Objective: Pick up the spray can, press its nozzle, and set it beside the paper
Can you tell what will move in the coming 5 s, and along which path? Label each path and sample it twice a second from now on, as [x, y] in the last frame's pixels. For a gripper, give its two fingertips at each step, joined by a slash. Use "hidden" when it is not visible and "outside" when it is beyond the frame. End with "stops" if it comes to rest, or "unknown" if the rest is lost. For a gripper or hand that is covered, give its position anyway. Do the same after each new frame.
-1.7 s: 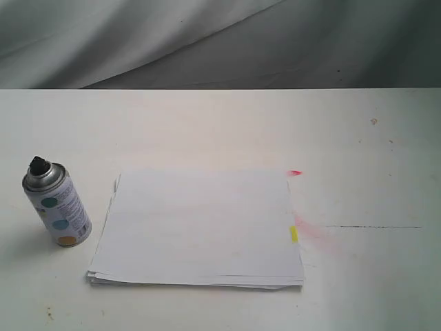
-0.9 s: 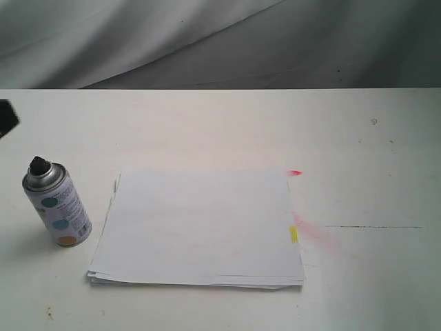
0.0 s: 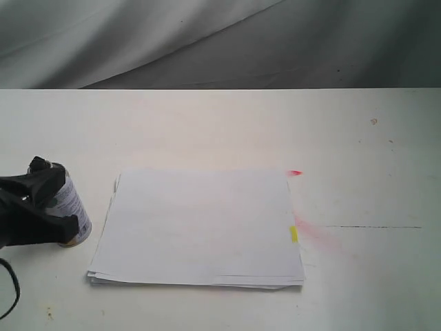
spray can with black nozzle: [58, 204] [58, 204] [58, 204] [58, 204] [58, 204] [58, 204] [60, 203] [63, 201] stops
robot's left gripper: [57, 178]/[57, 178] [34, 217]/[34, 217] [42, 236]/[42, 236] [12, 230]/[69, 243] [7, 213]/[73, 224] outside/[65, 218] [19, 220]/[82, 228] [43, 205]/[102, 210] [40, 186]/[101, 188] [30, 188]/[90, 187] [46, 183]/[88, 183]

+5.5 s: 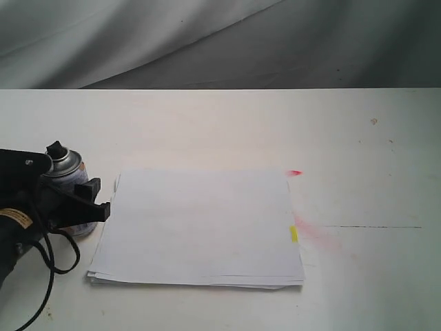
spray can with black nozzle: [71, 192] [54, 141] [51, 120] [58, 142] [93, 165] [117, 178] [121, 176] [123, 176] [129, 179] [132, 181] [132, 181]
robot's left gripper: [60, 177]/[99, 181] [49, 119]/[93, 129] [53, 118]/[98, 137] [65, 121]/[109, 151] [104, 143]/[134, 179] [113, 155]/[138, 189] [116, 152]/[141, 187] [117, 152]/[141, 186] [128, 158]/[151, 193] stops
robot's right gripper: outside outside outside outside outside outside outside outside outside [434, 36]/[434, 36] [378, 70]/[378, 70]

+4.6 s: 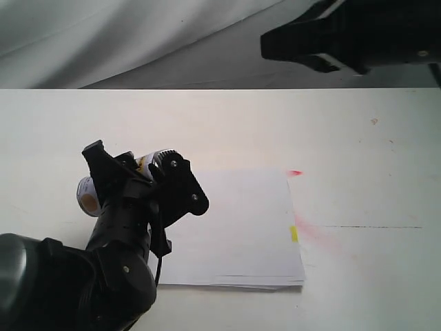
spray can with black nozzle: [132, 181] [132, 181] [135, 179] [135, 179] [135, 179] [132, 179] [127, 180] [123, 181] [122, 181] [127, 179] [132, 178]
robot's left gripper: [128, 158]/[151, 193] [128, 158]/[152, 193] [137, 153]/[149, 192] [137, 153]/[149, 192] [136, 153]/[149, 191] [136, 153]/[149, 191] [125, 153]/[139, 192] [124, 154]/[137, 192] [124, 154]/[137, 192] [126, 153]/[139, 192] [135, 151]/[147, 190]
robot's right gripper: [408, 40]/[408, 40] [379, 83]/[379, 83] [366, 109]/[366, 109] [314, 171]/[314, 171] [312, 162]/[312, 162] [311, 151]/[311, 151] [287, 153]/[287, 153] [285, 155]/[285, 155] [285, 155]/[285, 155] [289, 158]/[289, 158] [334, 173]/[334, 173]

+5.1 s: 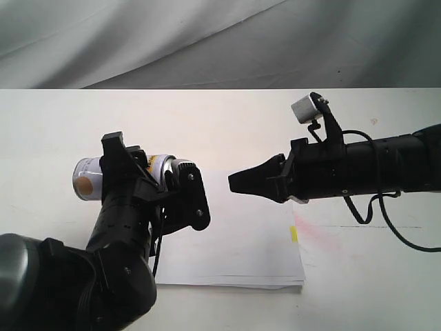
spray can with black nozzle: [133, 178] [103, 153] [30, 82] [7, 105] [26, 127] [40, 137] [51, 155] [54, 165] [54, 175] [53, 178] [54, 181]
robot's left gripper: [135, 151]/[147, 190] [92, 108]/[134, 138] outside/[33, 22] outside/[42, 95] [17, 110]/[57, 118] [35, 123]/[72, 126] [46, 148]/[81, 149] [51, 157]/[85, 160] [50, 167]/[83, 168] [48, 170]/[82, 171] [46, 167]/[86, 168]
robot's right gripper: [334, 172]/[334, 172] [328, 169]/[328, 169] [346, 133]/[346, 133] outside outside stops

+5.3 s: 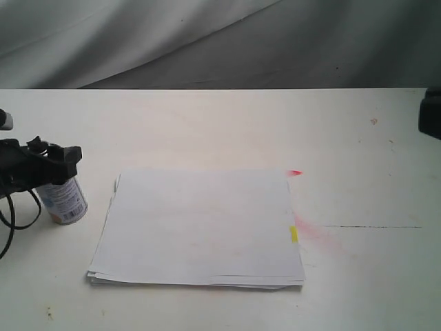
robot's left gripper: [36, 146]/[78, 147] outside/[21, 81] outside outside outside outside outside outside stops

